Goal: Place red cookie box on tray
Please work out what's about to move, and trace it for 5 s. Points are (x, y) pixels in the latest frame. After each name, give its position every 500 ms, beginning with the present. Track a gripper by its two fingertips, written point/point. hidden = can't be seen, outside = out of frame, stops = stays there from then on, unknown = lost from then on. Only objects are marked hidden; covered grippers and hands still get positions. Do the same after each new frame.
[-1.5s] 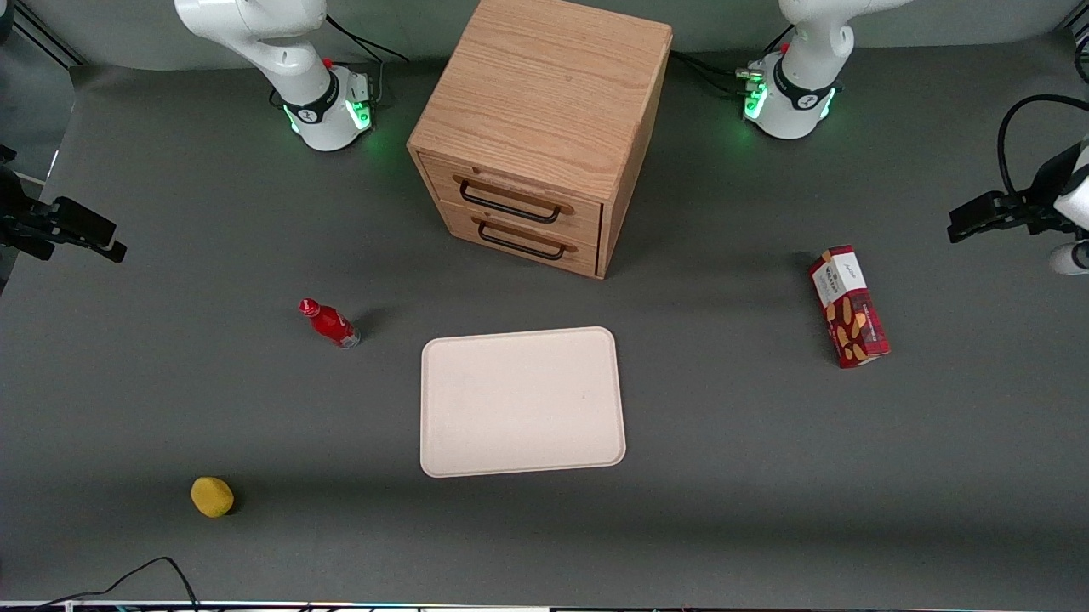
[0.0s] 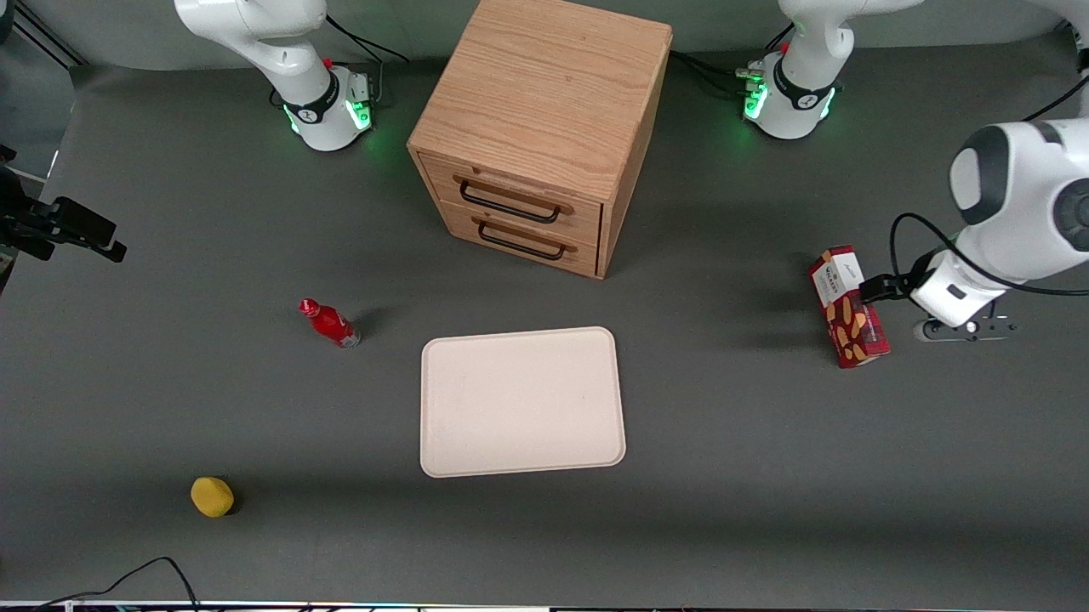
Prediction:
red cookie box: (849, 306) (849, 306) (849, 306) (848, 306) (862, 280) (884, 227) (863, 198) (719, 266) (625, 332) (599, 375) (588, 379)
gripper: (868, 299)/(923, 296) (839, 305)/(887, 301) (829, 314)/(873, 310) (840, 318)/(856, 316) (851, 301)/(864, 300) (893, 225)/(910, 223) (855, 214)/(873, 210) (691, 287)/(706, 279) (616, 356)/(630, 350) (595, 391)/(608, 387) (584, 392)/(597, 388)

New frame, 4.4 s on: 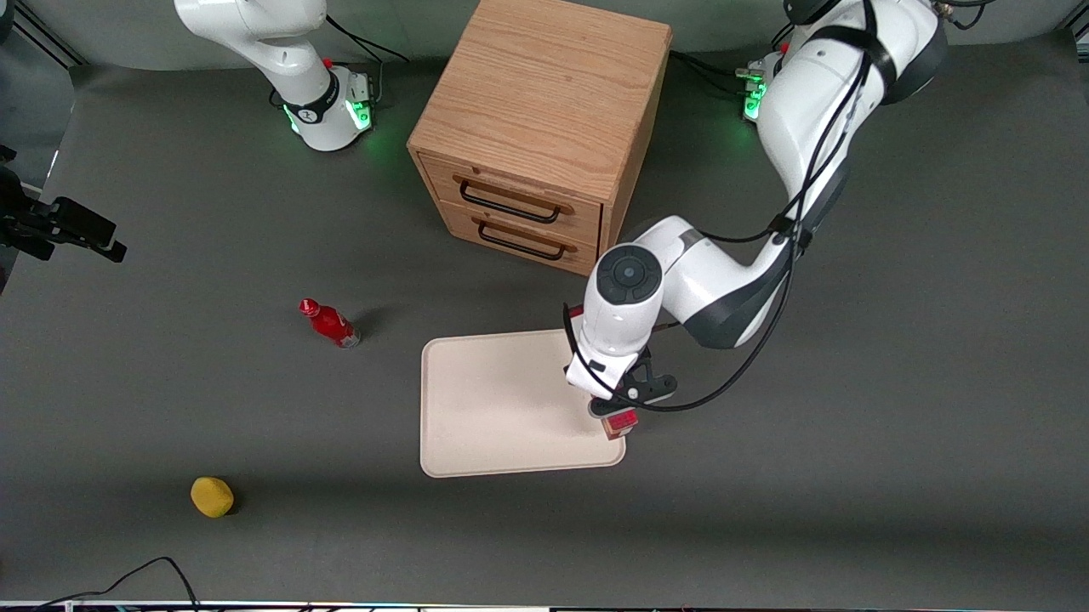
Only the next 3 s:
gripper: (596, 386)/(610, 381) (585, 391)/(598, 386) (583, 395)/(597, 390) (570, 400)/(609, 386) (591, 372)/(642, 358) (675, 323)/(735, 317) (839, 273)/(907, 269)

